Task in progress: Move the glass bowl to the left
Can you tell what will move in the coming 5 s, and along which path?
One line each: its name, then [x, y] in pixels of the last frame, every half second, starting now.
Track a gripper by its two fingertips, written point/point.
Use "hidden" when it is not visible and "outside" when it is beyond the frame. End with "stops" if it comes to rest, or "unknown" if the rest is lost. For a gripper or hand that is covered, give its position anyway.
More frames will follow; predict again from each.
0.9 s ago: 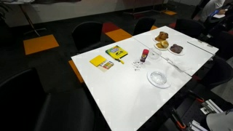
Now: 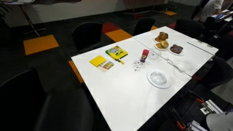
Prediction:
gripper: [216, 33]/[211, 39] [216, 32]/[212, 38] [216, 32]/[212, 38] [216, 32]/[211, 38] [213, 35]/[208, 40] [207, 38]/[201, 42] [198, 37]/[193, 41] [190, 36]/[189, 41] [188, 36]/[187, 41] [180, 36]/[181, 42] [171, 41]/[174, 47]

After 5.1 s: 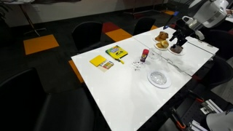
clear glass bowl: [154, 54] [154, 54] [154, 54] [154, 54] [155, 54] [153, 53] [148, 52] [149, 43] [147, 37] [136, 45] [130, 60]
gripper: [170, 41]/[173, 48] [168, 44]/[172, 50] [163, 50]/[167, 56] [160, 54]/[165, 59] [160, 57]/[162, 60] [160, 57]/[160, 57] [155, 55]/[156, 56] [155, 47]/[156, 48] [152, 42]/[153, 43] [141, 48]/[142, 49] [135, 64]/[136, 64]

